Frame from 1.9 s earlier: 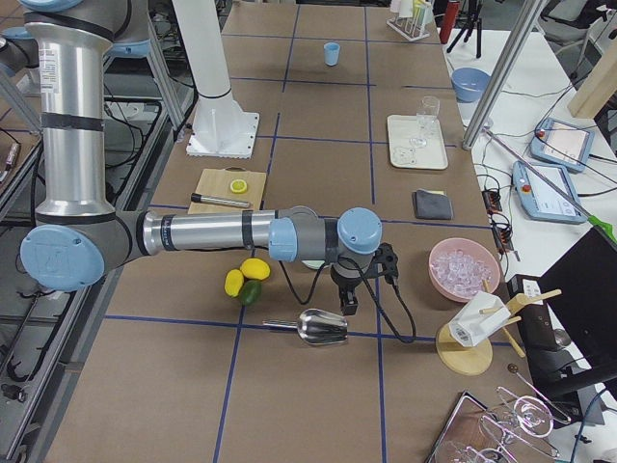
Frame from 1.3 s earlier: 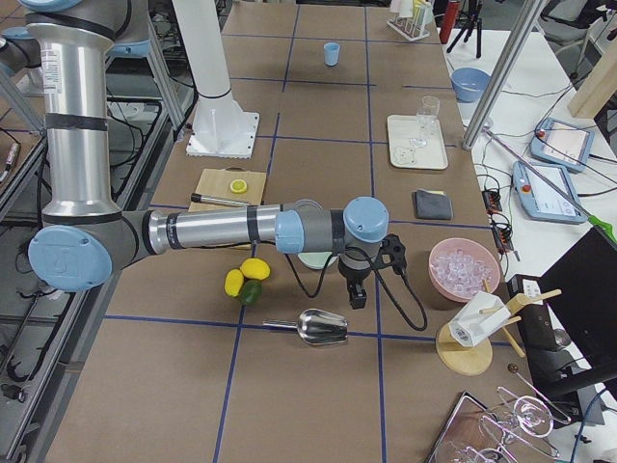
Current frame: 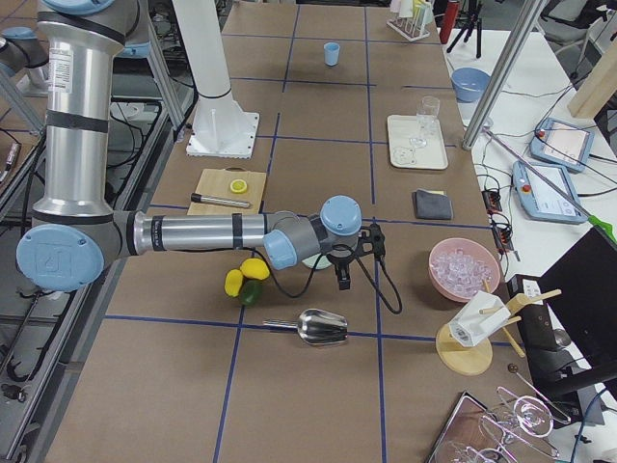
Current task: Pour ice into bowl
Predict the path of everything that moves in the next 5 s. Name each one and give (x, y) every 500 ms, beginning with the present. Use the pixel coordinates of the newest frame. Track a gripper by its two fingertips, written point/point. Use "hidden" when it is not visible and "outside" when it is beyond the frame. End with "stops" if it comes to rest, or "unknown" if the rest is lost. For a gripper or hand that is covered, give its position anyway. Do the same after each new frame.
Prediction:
pale green bowl: (317, 254) (318, 254) (319, 254) (320, 253) (325, 244) (332, 197) (335, 147) (329, 130) (324, 113) stops
robot's left gripper: outside outside outside outside outside outside outside outside outside/(340, 5) (345, 20)/(337, 24) (336, 30)/(331, 36)
robot's right gripper: (337, 252)/(342, 281) (331, 243)/(334, 270) (323, 244)/(324, 270) (321, 258)/(321, 280) (323, 263)/(323, 267) (333, 213)/(333, 214) (330, 149)/(330, 150) (328, 124)/(327, 124) (323, 123)/(322, 124) (332, 107)/(328, 121) (352, 120)/(346, 139)

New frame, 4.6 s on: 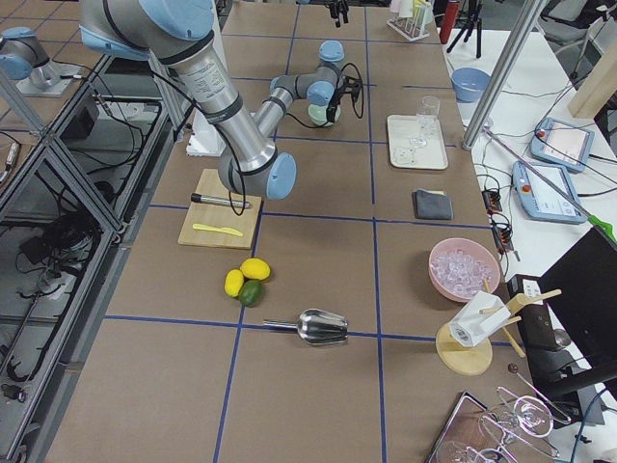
robot's left gripper: (344, 23)/(337, 27) (334, 30)/(329, 36) (325, 35)/(323, 42) (324, 34)/(323, 42) (323, 37)/(322, 45) (324, 42)/(322, 51) (324, 47)/(322, 57) (326, 48)/(324, 58) (330, 49)/(329, 59) (333, 49)/(333, 59) (336, 50)/(335, 60)
robot's right gripper: (336, 106)/(332, 122) (353, 122)/(347, 141) (355, 125)/(349, 145) (354, 126)/(349, 146) (355, 127)/(349, 147) (359, 122)/(354, 142) (372, 113)/(365, 136) (373, 123)/(367, 146) (367, 129)/(364, 151) stops

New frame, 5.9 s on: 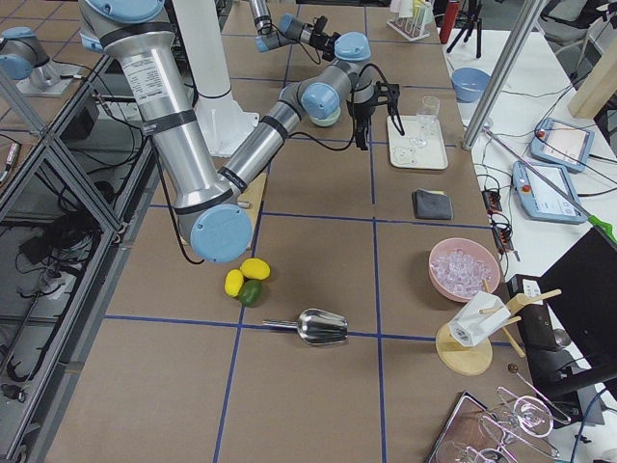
light blue cup: hidden hidden hidden hidden hidden hidden hidden hidden (333, 66) (334, 57) (335, 48)
robot's left gripper: (350, 49)/(345, 60) (354, 58)/(347, 71) (357, 69)/(349, 83) (355, 69)/(350, 80) (342, 74)/(338, 83) (339, 77)/(336, 82) (338, 75)/(337, 79) (340, 64)/(337, 74) (344, 60)/(340, 71) (351, 56)/(345, 69) (348, 52)/(342, 65)
robot's right gripper: (368, 126)/(365, 149) (368, 128)/(364, 151) (367, 132)/(362, 155) (365, 140)/(359, 162) (364, 143)/(357, 165) (363, 143)/(356, 165) (363, 144)/(356, 167) (364, 144)/(357, 166) (366, 143)/(359, 165) (367, 141)/(361, 163) (369, 135)/(363, 158)

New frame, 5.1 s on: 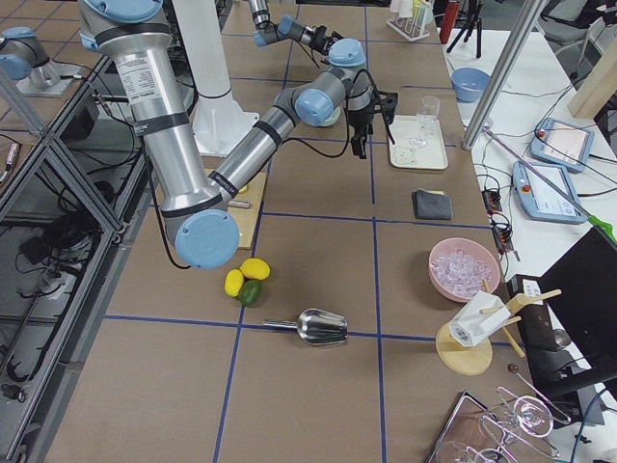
robot's left gripper: (348, 50)/(342, 63) (344, 43)/(341, 53) (341, 45)/(340, 53) (339, 44)/(339, 52) (337, 50)/(337, 58) (337, 51)/(337, 59) (337, 51)/(337, 59) (333, 51)/(332, 62) (323, 51)/(318, 62) (311, 47)/(302, 56) (313, 36)/(301, 44)

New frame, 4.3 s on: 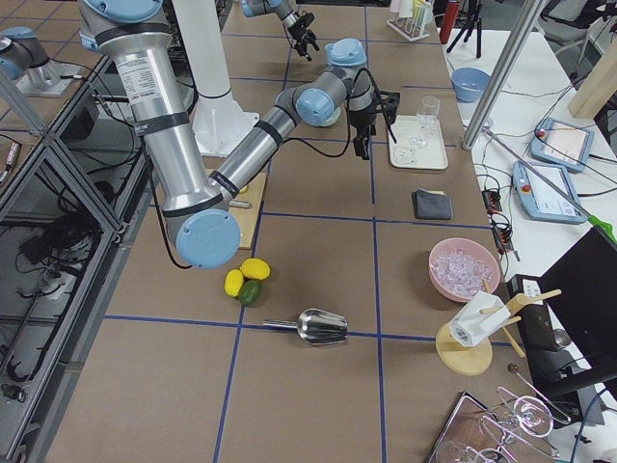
pale green bowl: (324, 113) (324, 113) (324, 113) (324, 113) (324, 113) (324, 113) (324, 113) (324, 113) (326, 122) (333, 152) (340, 182)
robot's left gripper: (316, 50)/(309, 60) (309, 42)/(298, 50) (321, 30)/(310, 37) (336, 18)/(327, 26) (350, 7)/(343, 14) outside/(356, 7) outside/(357, 5) outside/(358, 5) outside/(358, 4) outside/(356, 8) outside
robot's right gripper: (372, 136)/(367, 158) (367, 132)/(361, 154) (355, 121)/(349, 142) (346, 113)/(340, 132) (337, 113)/(331, 131) (324, 111)/(319, 127) (324, 115)/(319, 131) (323, 120)/(320, 131) (322, 123)/(322, 124) (336, 133)/(335, 134) (339, 195)/(339, 196)

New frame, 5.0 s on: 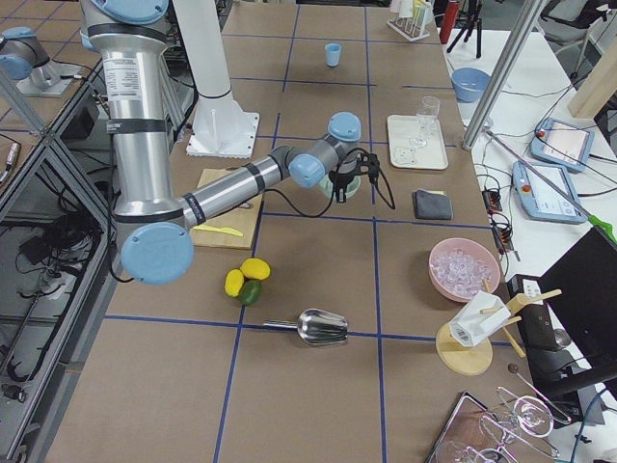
pale green bowl: (340, 182) (336, 203) (331, 224) (328, 237) stops
robot's left gripper: outside outside outside outside outside outside/(336, 2) outside/(336, 3) outside/(336, 3) outside/(337, 1) outside/(339, 1) outside/(344, 1)
robot's right gripper: (339, 195)/(339, 196) (329, 232)/(329, 234) (331, 248)/(331, 249) (328, 251)/(328, 252) (326, 250)/(327, 254) (342, 230)/(344, 253) (367, 228)/(368, 256) (360, 256)/(365, 286) (354, 271)/(359, 302) stops

